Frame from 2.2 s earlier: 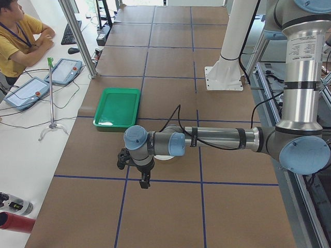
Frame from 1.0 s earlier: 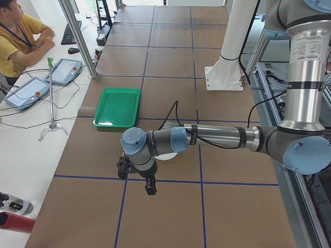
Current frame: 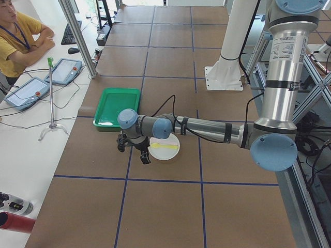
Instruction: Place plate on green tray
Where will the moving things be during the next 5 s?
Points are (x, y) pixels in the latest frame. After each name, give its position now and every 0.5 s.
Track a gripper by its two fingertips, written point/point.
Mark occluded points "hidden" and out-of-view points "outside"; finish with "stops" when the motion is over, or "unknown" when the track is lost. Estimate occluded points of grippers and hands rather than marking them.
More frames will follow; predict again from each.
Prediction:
white round plate: (164, 146) (164, 146) (164, 146) (164, 146) (164, 146) (164, 146) (164, 145) hidden hidden hidden (122, 110)
robot's left gripper: (148, 162)/(148, 147) (153, 157)/(154, 143) (156, 158)/(157, 145) (160, 165)/(161, 151) (162, 168)/(163, 154) (164, 166)/(164, 156) (165, 158)/(165, 157) (164, 148)/(164, 147) (151, 135)/(151, 134) (133, 124)/(133, 123) (122, 122)/(122, 121)

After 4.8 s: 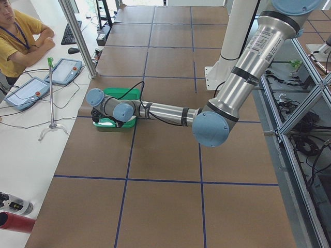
white round plate: (123, 111) (119, 108) (116, 106) stops
robot's left gripper: (124, 122)/(124, 122) (118, 119)/(118, 118) (116, 114)/(116, 114) (116, 114)/(116, 114) (118, 112)/(118, 112) (119, 113)/(119, 111) (119, 118)/(115, 107) (118, 125)/(114, 113) (117, 136)/(114, 122) (123, 146)/(121, 131) (143, 157)/(142, 140)

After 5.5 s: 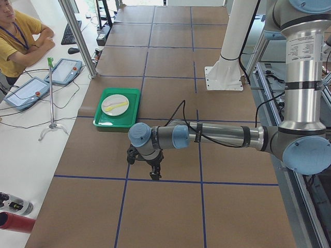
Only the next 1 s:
robot's left gripper: (159, 176)/(161, 158) (161, 191)/(162, 171) (162, 196)/(161, 176)

